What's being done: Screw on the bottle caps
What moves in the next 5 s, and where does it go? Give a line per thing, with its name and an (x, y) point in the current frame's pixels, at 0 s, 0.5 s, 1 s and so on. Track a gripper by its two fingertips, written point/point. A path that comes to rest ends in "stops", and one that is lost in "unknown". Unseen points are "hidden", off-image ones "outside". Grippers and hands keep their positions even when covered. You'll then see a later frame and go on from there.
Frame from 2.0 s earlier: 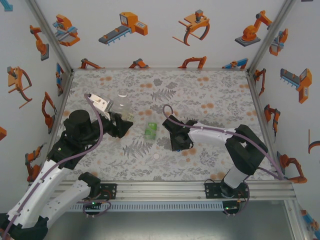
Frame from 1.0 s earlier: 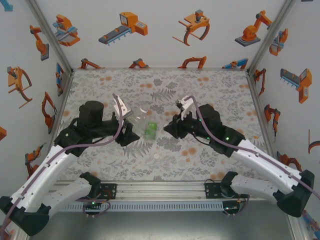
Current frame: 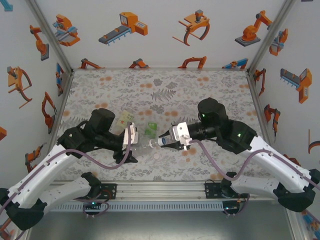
clear plastic bottle: (134, 148) (134, 149) (135, 150) (136, 150) (137, 144) (139, 139) (143, 136) (143, 138) (143, 145) stops
blue and white cap: (162, 142) (158, 144) (158, 145) (158, 146) (157, 139) (158, 133) (162, 129) (164, 132) (164, 140) stops
robot's left gripper: (143, 145)/(142, 158) (144, 147)/(142, 159) (144, 148)/(142, 160) (146, 150)/(143, 162) (143, 146)/(142, 159) (146, 134)/(149, 145) (149, 131)/(151, 143) (153, 136)/(153, 148) (151, 143)/(149, 155) stops
robot's right gripper: (159, 146)/(157, 138) (156, 149)/(154, 141) (156, 151)/(153, 143) (157, 154)/(154, 146) (151, 142)/(152, 135) (163, 119)/(167, 121) (165, 116)/(170, 122) (164, 119)/(171, 112) (164, 145)/(163, 130) (162, 144)/(160, 131) (162, 142)/(161, 135)

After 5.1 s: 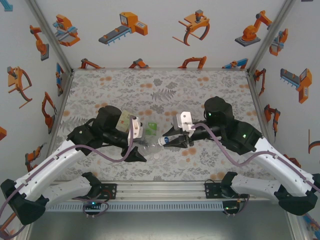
clear plastic bottle: (143, 146) (142, 140) (141, 135) (140, 139) (140, 143) (139, 144) (139, 141) (138, 135) (140, 134) (139, 140) (138, 145)
blue and white cap: (164, 141) (161, 132) (159, 126) (159, 131) (159, 137) (159, 138) (158, 134) (155, 125) (157, 124) (157, 132) (157, 138)
robot's left gripper: (152, 144)/(149, 156) (149, 134)/(151, 146) (147, 128)/(151, 139) (148, 136)/(149, 149) (148, 141)/(148, 154) (148, 141)/(148, 154) (148, 139)/(148, 152) (143, 129)/(147, 140) (146, 127)/(149, 139) (148, 138)/(148, 151) (148, 142)/(147, 155)
robot's right gripper: (162, 142)/(161, 134) (159, 119)/(163, 117) (160, 113)/(167, 118) (162, 124)/(167, 114) (162, 141)/(161, 127) (159, 140)/(157, 130) (156, 134)/(156, 127) (156, 112)/(160, 114) (158, 109)/(167, 109) (161, 136)/(161, 121) (155, 139)/(154, 129)

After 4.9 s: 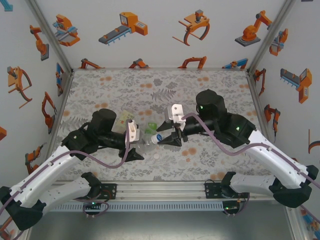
clear plastic bottle: (138, 145) (138, 144) (138, 140) (139, 133) (138, 138) (137, 146) (137, 148) (137, 148) (137, 145) (139, 136) (140, 135)
blue and white cap: (157, 139) (156, 138) (156, 132) (157, 124) (156, 131) (157, 140) (157, 142) (156, 142) (156, 140) (157, 128) (158, 126)
robot's left gripper: (148, 142)/(147, 155) (149, 142)/(147, 155) (147, 134)/(148, 147) (147, 126)/(150, 137) (147, 132)/(148, 144) (147, 144)/(146, 156) (148, 146)/(146, 158) (148, 146)/(146, 158) (147, 143)/(147, 155) (147, 132)/(149, 143) (148, 129)/(151, 141)
robot's right gripper: (155, 139)/(154, 128) (154, 139)/(153, 130) (151, 123)/(154, 118) (160, 110)/(164, 112) (156, 111)/(163, 106) (159, 143)/(158, 128) (156, 143)/(154, 131) (154, 144)/(152, 134) (152, 139)/(152, 131) (159, 115)/(164, 116) (158, 108)/(166, 109)

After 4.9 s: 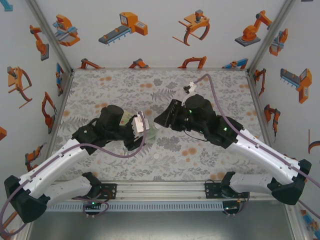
clear plastic bottle: (140, 134) (139, 139) (139, 144) (139, 145) (139, 143) (139, 137) (140, 135) (143, 133) (158, 126) (183, 107) (194, 99)
blue and white cap: (158, 124) (158, 133) (158, 138) (158, 139) (158, 137) (158, 130) (158, 126) (161, 124) (172, 116) (188, 96) (196, 88)
robot's left gripper: (148, 129)/(150, 140) (150, 138)/(150, 150) (150, 142)/(148, 155) (150, 143)/(148, 155) (150, 143)/(148, 155) (147, 131)/(149, 143) (147, 128)/(149, 140) (146, 127)/(149, 139) (141, 118)/(148, 135) (121, 113)/(134, 122) (115, 119)/(129, 123)
robot's right gripper: (160, 110)/(167, 112) (155, 128)/(159, 115) (156, 142)/(155, 129) (155, 142)/(154, 132) (154, 137)/(154, 129) (159, 115)/(163, 115) (162, 113)/(168, 117) (162, 113)/(166, 116) (172, 108)/(177, 111) (188, 85)/(194, 86) (194, 79)/(199, 78)

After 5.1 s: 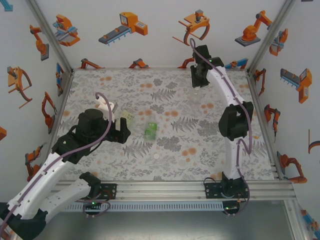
green-label bottle: (151, 130) (151, 130) (151, 130) (151, 130) (151, 130) (151, 129) (150, 129) (148, 123) (145, 117) (143, 113) (143, 113)
robot's left gripper: (115, 119)/(129, 123) (116, 120)/(130, 124) (120, 121)/(134, 124) (132, 122)/(147, 123) (147, 121)/(161, 122) (147, 130)/(158, 130) (147, 130)/(156, 130) (147, 120)/(156, 122) (147, 115)/(154, 119) (141, 111)/(148, 118) (142, 113)/(148, 120)
robot's right gripper: (194, 79)/(200, 79) (193, 81)/(201, 81) (195, 77)/(204, 76) (203, 91)/(212, 92) (206, 106)/(216, 107) (206, 110)/(216, 111) (206, 111)/(215, 112) (194, 120)/(203, 121) (178, 142)/(187, 141) (177, 153)/(185, 152) (177, 156)/(186, 155)

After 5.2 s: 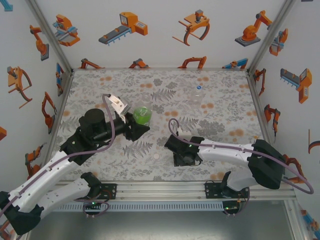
green-label bottle: (143, 113) (143, 113) (143, 113) (143, 113) (143, 113) (144, 114) (144, 124) (144, 137) (144, 145) (144, 146) (144, 148)
robot's left gripper: (142, 113)/(148, 120) (142, 113)/(148, 120) (142, 113)/(149, 120) (143, 113)/(149, 120) (143, 113)/(149, 120) (143, 113)/(149, 120) (144, 121)/(149, 130) (142, 136)/(145, 147) (144, 142)/(145, 154) stops
robot's right gripper: (177, 156)/(185, 156) (177, 156)/(185, 156) (177, 156)/(185, 155) (177, 155)/(184, 155) (177, 155)/(184, 155) (177, 155)/(183, 155) (175, 147)/(180, 146) (167, 139)/(171, 134) (161, 143)/(162, 135) (158, 145)/(158, 136) (157, 147)/(156, 138)

